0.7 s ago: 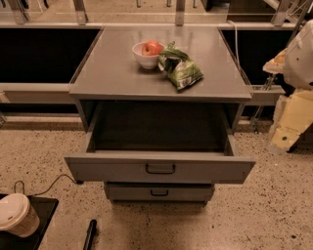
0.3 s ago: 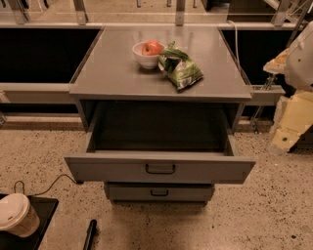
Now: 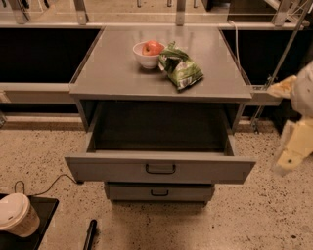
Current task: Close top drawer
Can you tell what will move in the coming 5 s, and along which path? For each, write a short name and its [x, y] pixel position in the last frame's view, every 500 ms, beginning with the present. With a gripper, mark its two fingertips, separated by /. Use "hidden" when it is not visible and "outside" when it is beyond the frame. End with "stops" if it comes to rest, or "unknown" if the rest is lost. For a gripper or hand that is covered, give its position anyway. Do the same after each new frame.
gray drawer with black handle: [160, 143] [160, 143] [160, 143] [160, 143] [160, 141] [160, 136] [160, 130] [160, 125] [160, 124] [160, 118] [160, 116]
robot gripper: [268, 90]/[278, 171] [263, 130]/[274, 203] [253, 155]/[266, 217] [243, 167]/[257, 220] [239, 171]/[250, 216] [240, 166]/[245, 209] [235, 159]/[238, 202] [226, 154]/[229, 195] [215, 151]/[218, 188] [204, 141]/[206, 179] [198, 134]/[199, 175]

